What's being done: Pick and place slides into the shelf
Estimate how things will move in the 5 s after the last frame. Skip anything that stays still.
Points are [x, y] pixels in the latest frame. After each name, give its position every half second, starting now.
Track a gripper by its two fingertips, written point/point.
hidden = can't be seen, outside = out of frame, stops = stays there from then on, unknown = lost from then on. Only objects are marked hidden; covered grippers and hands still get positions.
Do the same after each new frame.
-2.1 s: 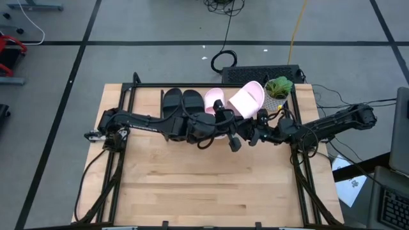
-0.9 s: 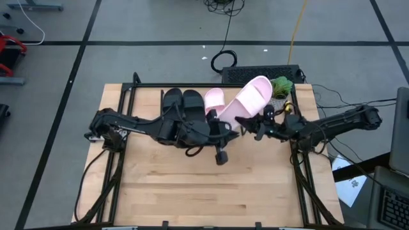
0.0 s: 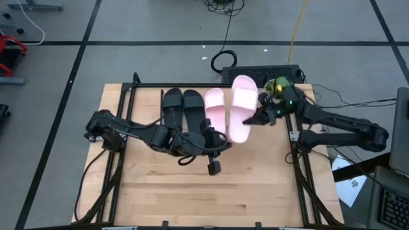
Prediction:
pink slide sandal: [242, 108] [239, 101] [237, 95] [237, 96] [237, 96] [237, 96] [235, 90] [237, 81] [240, 76] [241, 73] [241, 73]
robot's left gripper: [233, 144]/[233, 145] [232, 137]/[233, 138] [228, 110]/[229, 111] [219, 87]/[220, 88] [217, 63]/[218, 64] [212, 54]/[213, 56] [213, 56]/[213, 57] [220, 85]/[221, 85] [228, 96]/[231, 96] [221, 114]/[225, 114] [233, 121]/[236, 120]
robot's right gripper: [243, 122]/[242, 121] [241, 110]/[240, 110] [241, 108]/[240, 107] [241, 108]/[240, 108] [241, 109]/[241, 108] [241, 108]/[240, 107] [239, 104]/[238, 103] [239, 94]/[239, 94] [241, 90]/[241, 89] [242, 87]/[241, 87] [243, 87]/[242, 87]

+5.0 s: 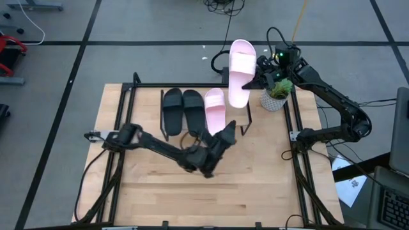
pink slide sandal: [241, 73] [242, 72] [243, 72] [244, 72] [245, 72] [245, 72] [245, 70] [243, 67] [244, 64] [243, 68] [242, 71]
robot's left gripper: [233, 121]/[235, 120] [239, 108]/[242, 107] [239, 108]/[242, 107] [242, 106]/[245, 106] [242, 106]/[245, 106] [242, 107]/[245, 107] [242, 102]/[244, 102] [237, 101]/[240, 100] [235, 95]/[238, 94] [237, 88]/[239, 87] [239, 91]/[241, 90]

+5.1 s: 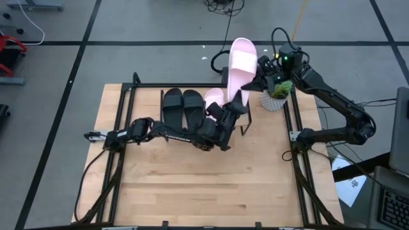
pink slide sandal: [242, 72] [233, 81] [233, 98] [235, 123] [237, 117] [237, 111] [242, 106] [240, 111] [240, 109] [240, 108] [240, 106]
robot's left gripper: [239, 92]/[240, 91] [228, 100]/[229, 100] [228, 118]/[230, 118] [232, 140]/[234, 140] [237, 132]/[237, 131] [237, 126]/[237, 125] [243, 120]/[243, 119] [240, 124]/[240, 123] [240, 124]/[241, 123] [240, 123]/[241, 122] [241, 118]/[241, 117]
robot's right gripper: [241, 87]/[239, 86] [249, 93]/[245, 91] [257, 80]/[254, 79] [274, 49]/[271, 49] [274, 50]/[271, 50] [273, 49]/[270, 49] [273, 49]/[270, 48] [268, 58]/[265, 58] [255, 67]/[252, 67] [250, 73]/[247, 74] [248, 75]/[244, 76]

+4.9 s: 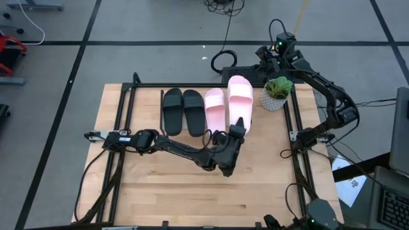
pink slide sandal: [240, 105] [238, 109] [240, 105] [243, 102] [244, 100] [241, 97] [239, 93] [238, 90] [239, 92] [244, 105] [244, 110]
robot's left gripper: [241, 118]/[241, 117] [239, 122]/[239, 121] [242, 118]/[242, 117] [243, 118]/[243, 117] [242, 131]/[244, 128] [234, 165]/[235, 163] [233, 167]/[234, 166] [231, 171]/[232, 169] [231, 161]/[233, 160] [229, 165]/[232, 164] [229, 167]/[232, 166]
robot's right gripper: [248, 76]/[245, 77] [248, 73]/[245, 74] [244, 79]/[240, 80] [241, 80]/[241, 80] [245, 75]/[244, 75] [239, 76]/[239, 77] [240, 72]/[240, 73] [239, 68]/[239, 69] [240, 70]/[239, 70] [245, 83]/[245, 83] [242, 88]/[241, 88]

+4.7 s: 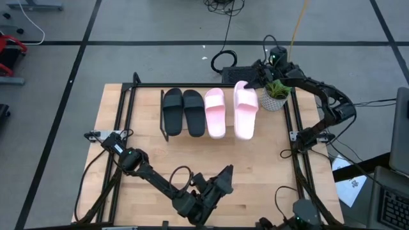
robot's left gripper: [229, 166]/[232, 165] [229, 167]/[232, 166] [232, 158]/[236, 158] [234, 150]/[238, 150] [232, 130]/[238, 130] [236, 117]/[244, 118] [243, 111]/[251, 113] [236, 134]/[244, 138] [242, 136]/[246, 141] [242, 137]/[244, 142] [239, 131]/[239, 136]

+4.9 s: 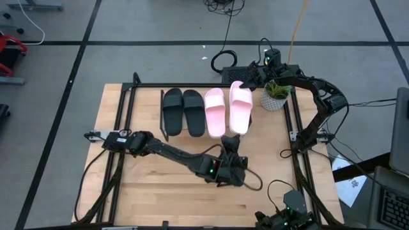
robot's left gripper: [240, 135]/[240, 140] [240, 131]/[240, 136] [240, 126]/[240, 131] [240, 131]/[240, 133] [239, 127]/[240, 129] [239, 122]/[240, 124] stops
robot's right gripper: [239, 87]/[239, 87] [239, 87]/[239, 87] [238, 89]/[237, 89] [238, 89]/[237, 90] [240, 86]/[239, 87] [246, 81]/[245, 81] [244, 82]/[243, 83] [243, 82]/[242, 84] [243, 82]/[242, 84] [246, 80]/[245, 81] [247, 78]/[246, 80]

